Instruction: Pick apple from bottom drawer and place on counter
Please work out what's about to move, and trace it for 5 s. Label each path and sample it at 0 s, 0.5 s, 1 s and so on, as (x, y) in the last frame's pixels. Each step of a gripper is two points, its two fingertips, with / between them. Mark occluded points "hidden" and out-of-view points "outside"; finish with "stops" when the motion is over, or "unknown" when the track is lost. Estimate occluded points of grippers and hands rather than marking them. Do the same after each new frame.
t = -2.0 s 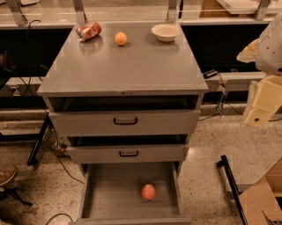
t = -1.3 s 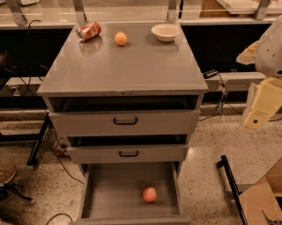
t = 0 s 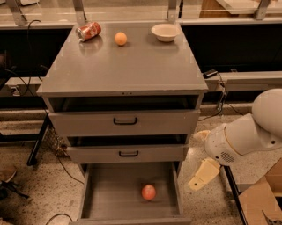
robot gripper: (191, 188)/(194, 136) (185, 192)/(195, 146) (179, 196)/(197, 159) (172, 198)/(191, 165) (170, 203)/(189, 171) (165, 203)/(185, 174) (159, 203)/(178, 178) (152, 205)/(170, 180) (149, 205)/(167, 181) (145, 204)/(164, 181) (141, 203)/(159, 182)

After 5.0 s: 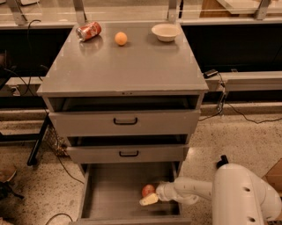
red apple: (149, 192) (146, 193) (147, 192) (148, 189) (156, 183) (167, 175) (178, 167) (180, 157) (187, 138) (188, 124) (188, 110)
robot gripper: (141, 203)/(159, 182) (140, 201)/(150, 186) (141, 199)/(149, 185) (143, 197)/(151, 182) (151, 192)/(158, 174) (162, 185)/(167, 165) (173, 178)/(176, 156) (176, 170)/(177, 145) (182, 153)/(182, 124) (182, 140)/(183, 110) (181, 126)/(184, 95)

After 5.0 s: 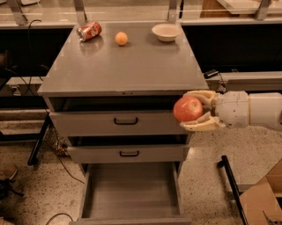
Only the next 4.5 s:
red apple: (188, 110) (181, 89) (174, 68) (165, 59) (154, 54) (149, 54) (146, 54) (144, 54) (140, 54) (137, 54)
robot gripper: (181, 126)/(184, 95) (173, 103)/(178, 75) (167, 80)/(174, 55) (158, 71)/(167, 48) (147, 65)/(158, 45) (142, 64)/(152, 45) (139, 63)/(150, 45) (139, 65)/(149, 45) (140, 69)/(152, 42) (141, 72)/(154, 41)

